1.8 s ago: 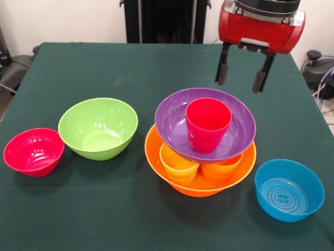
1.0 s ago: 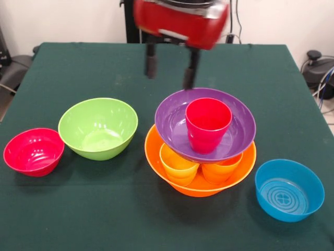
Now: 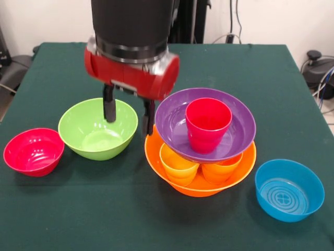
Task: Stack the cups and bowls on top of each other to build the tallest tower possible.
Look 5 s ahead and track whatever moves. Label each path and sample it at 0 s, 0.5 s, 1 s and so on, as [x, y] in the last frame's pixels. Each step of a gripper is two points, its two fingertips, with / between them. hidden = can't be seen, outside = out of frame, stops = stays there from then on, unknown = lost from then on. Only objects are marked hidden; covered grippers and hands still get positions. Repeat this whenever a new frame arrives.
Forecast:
pink bowl: [34, 152] [34, 152] [34, 152] [34, 152] [34, 152] [34, 152] [34, 152] [34, 152] [34, 152] [33, 151] [27, 150]
robot gripper: [111, 121]/[146, 135] [109, 146]/[140, 159] [97, 156]/[127, 168] [86, 160]/[116, 172] [60, 159]/[89, 171] [36, 157]/[64, 170] [36, 159]/[62, 172] [46, 161]/[70, 173] [47, 162]/[70, 173] [40, 165]/[64, 175] [40, 157]/[57, 164]

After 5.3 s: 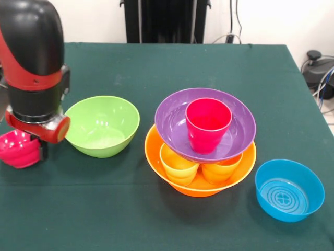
pink bowl: [16, 147] [17, 150] [44, 148] [64, 130] [62, 117] [59, 90] [68, 45] [87, 13] [124, 3] [173, 15] [195, 35]
green bowl: [101, 126] [101, 126] [106, 124] [110, 123] stops
robot gripper: [38, 158]/[43, 159] [39, 161]/[44, 162] [67, 156]/[73, 157] [88, 137]/[95, 140] [87, 126]/[97, 130] [86, 100]/[97, 105] [96, 58]/[107, 62] [115, 25]/[126, 31] [151, 14]/[163, 20] [197, 24]/[210, 31] [216, 44]/[229, 52]

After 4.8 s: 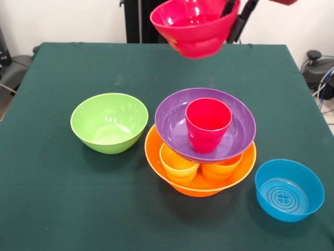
pink bowl: [195, 26] [195, 49] [193, 68] [211, 81] [213, 90] [204, 92] [199, 91] [201, 92] [206, 92] [212, 98] [214, 101]
robot gripper: [217, 34]/[230, 42] [216, 59]/[229, 67] [212, 76]/[224, 86] [228, 91]/[240, 99] [228, 100]/[240, 109] [219, 103]/[230, 111] [213, 102]/[225, 111] [215, 102]/[227, 111] [220, 102]/[232, 111] [227, 107]/[239, 116] [228, 109]/[240, 118]

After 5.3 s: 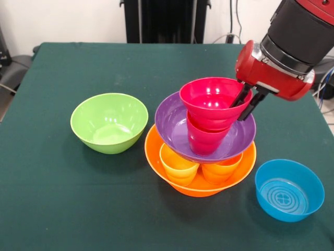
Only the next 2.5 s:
pink bowl: [216, 102] [206, 101] [202, 102] [203, 105] [210, 105] [209, 105]
robot gripper: [229, 110]/[241, 120] [220, 109]/[231, 119] [214, 109]/[231, 120] [209, 112]/[239, 125] [207, 112]/[238, 125] [206, 111]/[237, 125]

